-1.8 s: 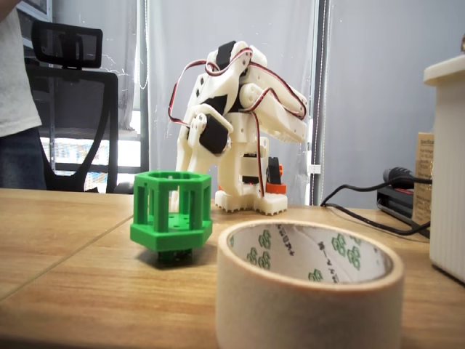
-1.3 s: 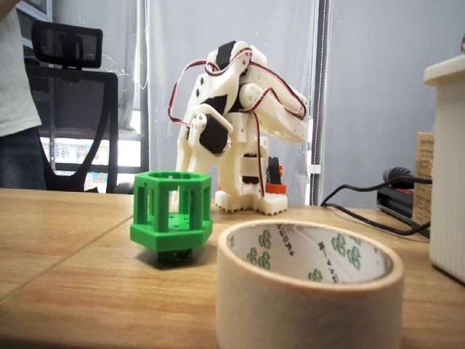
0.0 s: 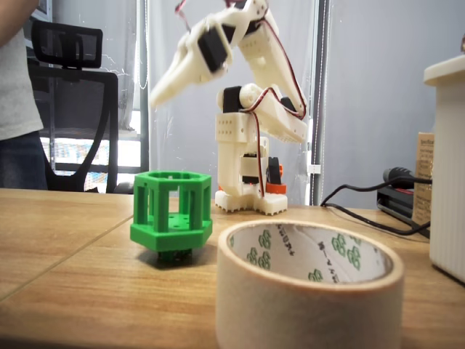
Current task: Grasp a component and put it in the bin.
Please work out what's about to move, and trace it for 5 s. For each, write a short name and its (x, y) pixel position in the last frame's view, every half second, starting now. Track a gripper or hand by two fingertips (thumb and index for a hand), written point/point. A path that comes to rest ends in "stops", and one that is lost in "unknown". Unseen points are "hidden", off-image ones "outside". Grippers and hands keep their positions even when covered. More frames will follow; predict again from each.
white robot gripper: (150, 102)/(153, 105) (159, 41)/(162, 44) (164, 78)/(168, 79) (169, 111)/(176, 113) (173, 144)/(185, 146) (163, 159)/(175, 161) (129, 148)/(135, 151) (130, 159)/(137, 159) (139, 172)/(150, 171) (163, 170)/(178, 171) (170, 169)/(186, 171)

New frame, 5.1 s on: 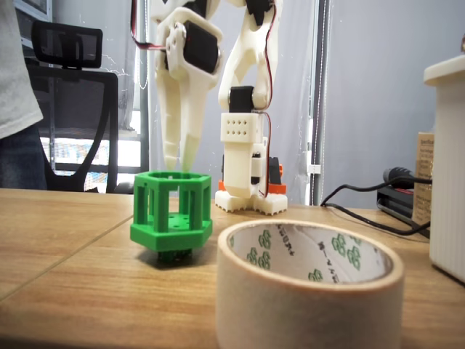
green hexagonal plastic component: (172, 216) (172, 216) (175, 215) (177, 214) (164, 187) (137, 82) (214, 65) (292, 69) (319, 125) (309, 196) (305, 225)
white robot gripper: (171, 169)/(186, 172) (174, 179)/(190, 186) (174, 184)/(185, 189) (174, 187)/(181, 192) (165, 164)/(171, 168) (143, 73)/(147, 77) (198, 55)/(203, 59) (256, 63)/(264, 65) (273, 109)/(290, 108) (262, 154)/(283, 155) (257, 171)/(283, 171)

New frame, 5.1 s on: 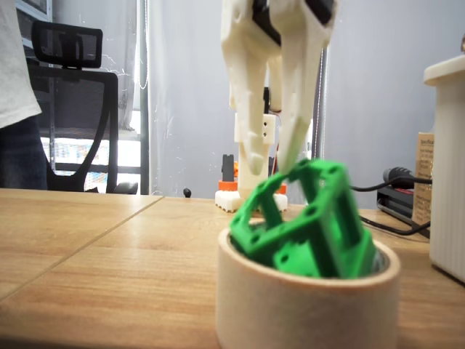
white robot gripper: (256, 174)/(283, 174) (264, 122)/(314, 108) outside outside outside (184, 184)/(189, 185) (183, 206)/(188, 208) (179, 212)/(183, 213) (179, 217)/(183, 219) (182, 220)/(186, 221) (183, 220)/(187, 221)

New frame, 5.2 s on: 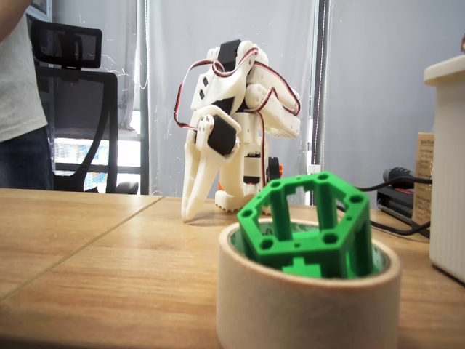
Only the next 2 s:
human hand: outside outside (1, 142)/(4, 154) (10, 153)/(12, 163) (11, 157)/(14, 168)

